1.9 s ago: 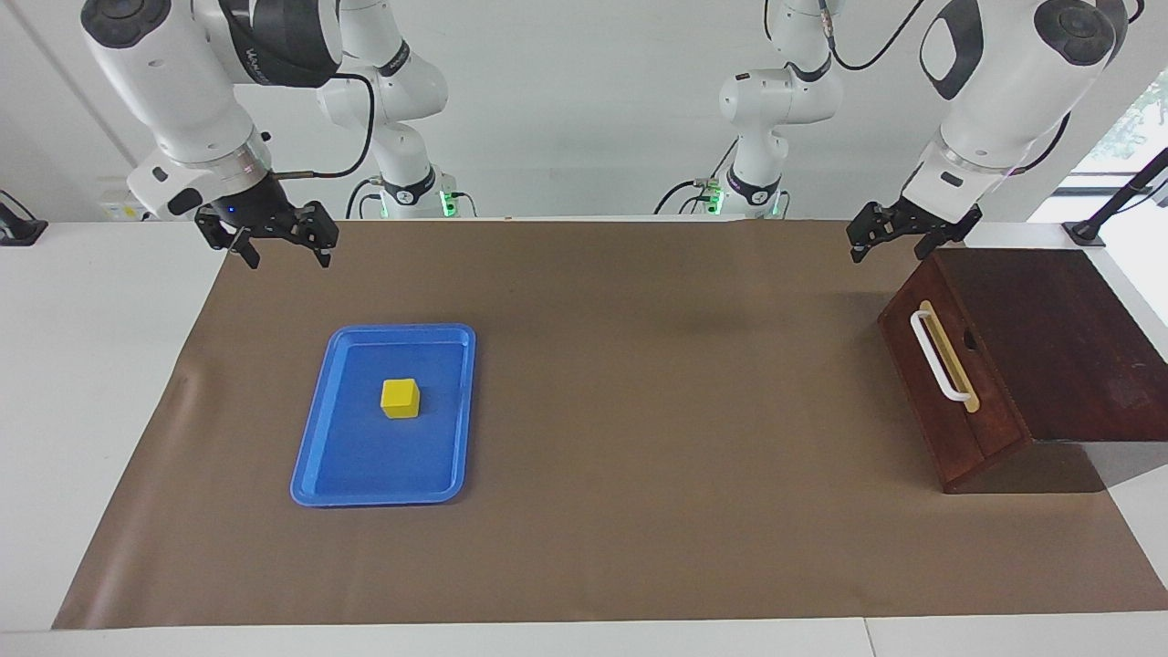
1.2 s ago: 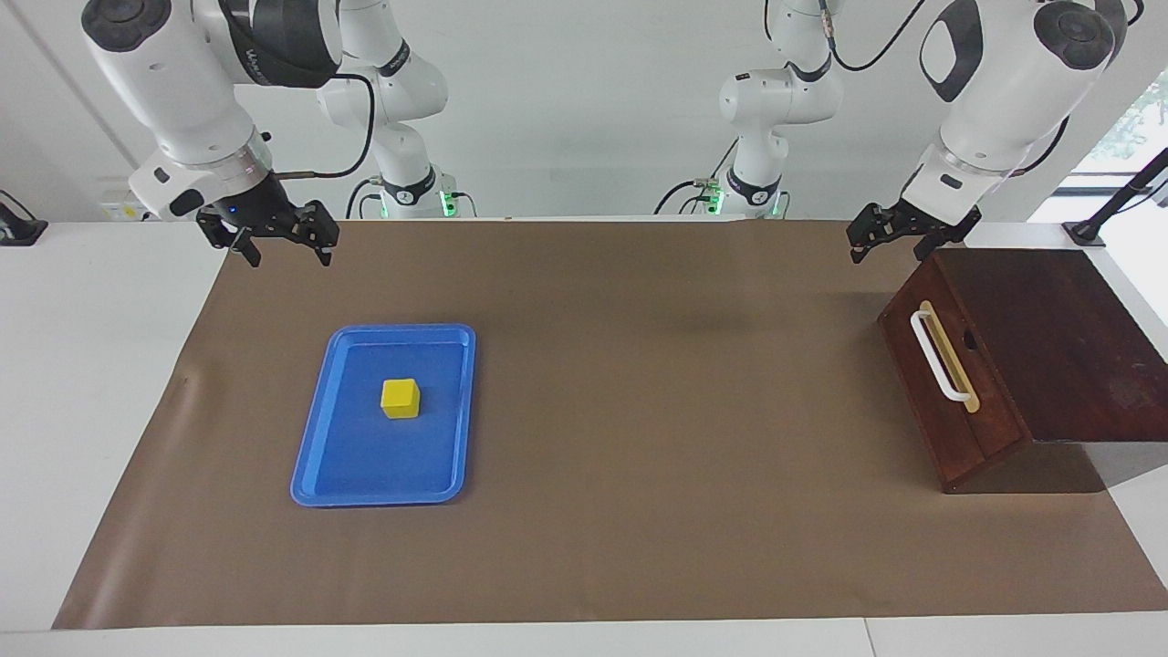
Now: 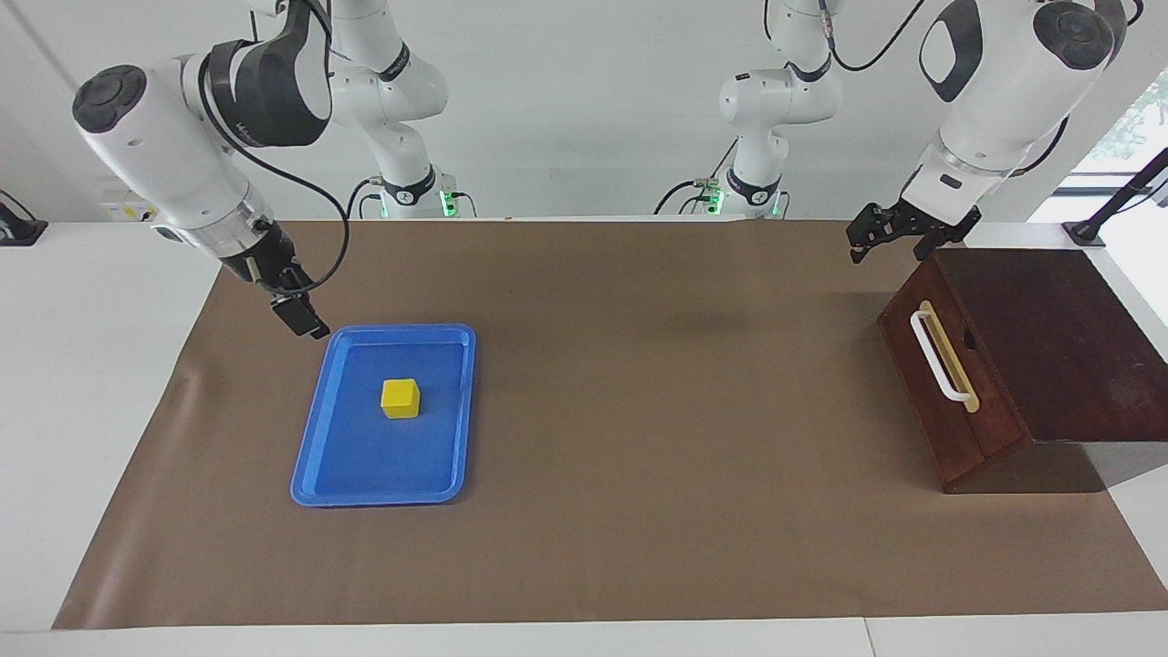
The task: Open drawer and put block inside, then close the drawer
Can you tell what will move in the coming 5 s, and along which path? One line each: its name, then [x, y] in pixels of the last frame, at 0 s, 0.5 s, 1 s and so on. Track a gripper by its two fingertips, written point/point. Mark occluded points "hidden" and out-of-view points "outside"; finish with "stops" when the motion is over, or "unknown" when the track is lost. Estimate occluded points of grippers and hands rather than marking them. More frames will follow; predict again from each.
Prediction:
robot's left gripper: [858, 258]/[917, 255] [858, 258]/[917, 255] [858, 258]/[917, 255] [858, 258]/[917, 255] [858, 258]/[917, 255] [858, 258]/[917, 255] [857, 258]/[916, 255] [877, 314]/[940, 307] [879, 362]/[942, 357] [890, 370]/[951, 364] [886, 373]/[945, 368]
robot's right gripper: [307, 289]/[322, 332] [335, 324]/[324, 375] [358, 360]/[348, 413] [381, 372]/[373, 422] [391, 374]/[383, 422] [393, 381]/[383, 427] [400, 381]/[391, 427] [402, 381]/[394, 425] [405, 387]/[400, 419] stops

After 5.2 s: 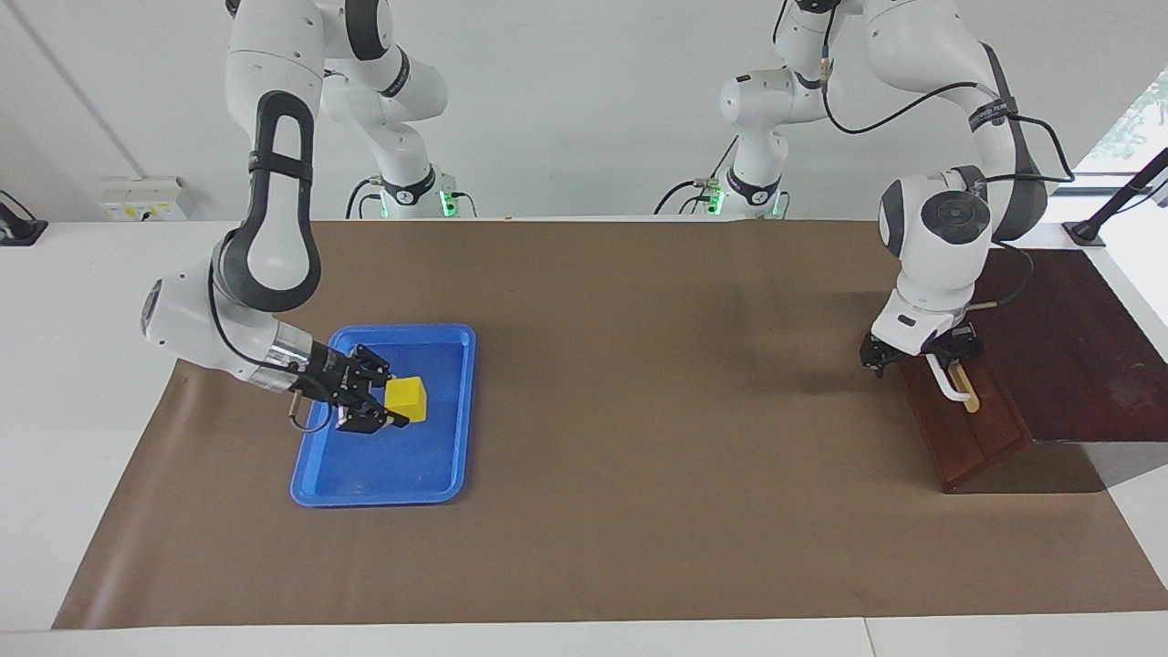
yellow block: [405, 398] [455, 389] [524, 371] [590, 349] [635, 347] [650, 349] [665, 344] stops
wooden drawer with white handle: [1009, 369] [976, 369] [936, 369] [920, 369] stops
robot's left gripper: [882, 374]/[940, 369] [848, 383]/[905, 374] [799, 381]/[854, 372] [785, 381]/[838, 370] [791, 372]/[846, 358] [797, 354]/[830, 319] [750, 352]/[742, 303] [677, 351]/[667, 304] [689, 360]/[673, 314] [691, 369]/[674, 324] [678, 362]/[668, 333]
robot's right gripper: [408, 395]/[407, 422] [454, 387]/[456, 415] [527, 369]/[530, 397] [586, 344]/[589, 373] [632, 343]/[635, 372] [648, 341]/[651, 369] [657, 341]/[660, 369] stops

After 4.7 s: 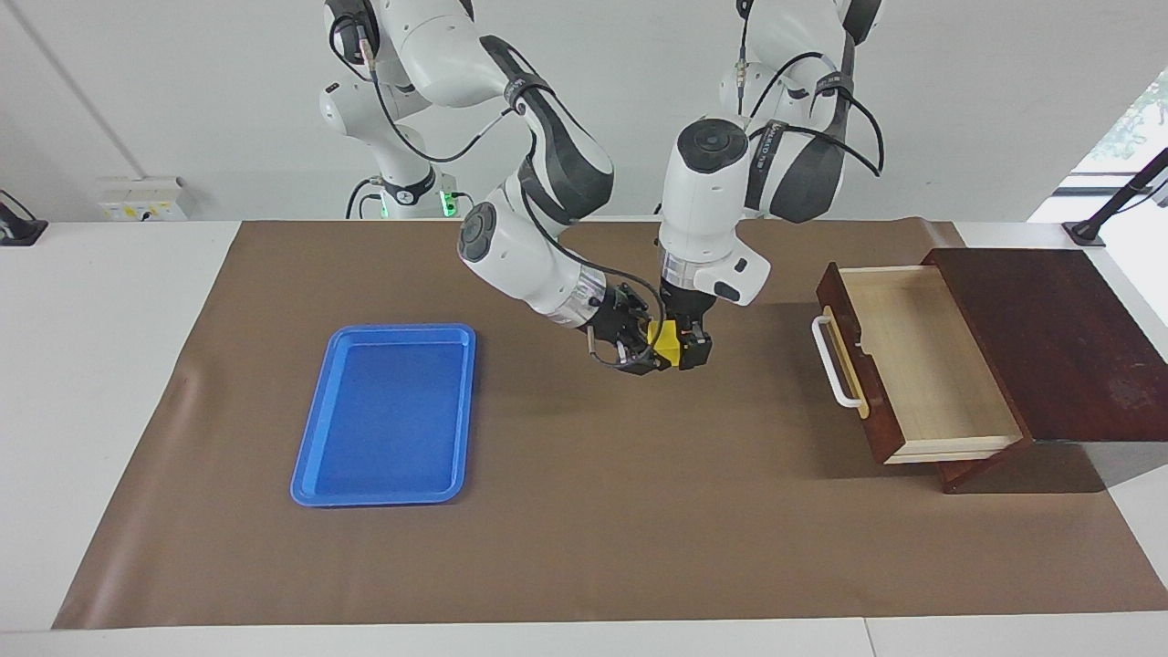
yellow block: [666, 343] [664, 344] [662, 346] [695, 343] [808, 333] [901, 339] [915, 350] [901, 349] [900, 349] [900, 349] [922, 347]
robot's left gripper: [687, 367]/[673, 330] [678, 362]/[669, 334] [677, 362]/[668, 334] [690, 361]/[681, 334] [834, 343]/[824, 313] [953, 350]/[937, 319] [930, 370]/[916, 342] [918, 364]/[903, 333] [893, 366]/[867, 318] [830, 370]/[814, 322] [869, 373]/[849, 327]
robot's right gripper: [661, 338]/[665, 366] [658, 341]/[663, 368] [657, 340]/[662, 370] [605, 345]/[605, 397] [468, 336]/[483, 380] [343, 304]/[383, 327] [278, 265]/[340, 266] [265, 267]/[331, 264] [263, 267]/[329, 265] [257, 267]/[322, 265] [239, 265]/[304, 266]

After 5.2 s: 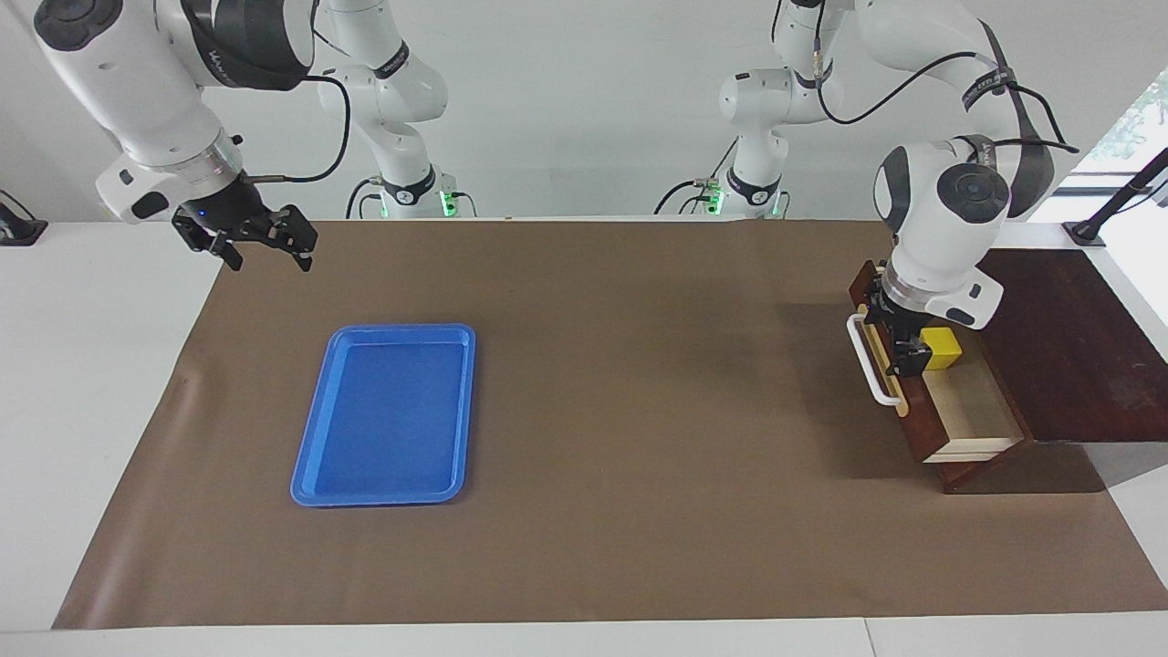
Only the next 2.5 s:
wooden drawer with white handle: [949, 369] [998, 369] [1009, 369] stops
robot's left gripper: [895, 372]/[873, 325] [958, 368]/[932, 322] [967, 366]/[944, 320] [947, 321]/[956, 277] [877, 279]/[922, 254] [862, 269]/[915, 260]

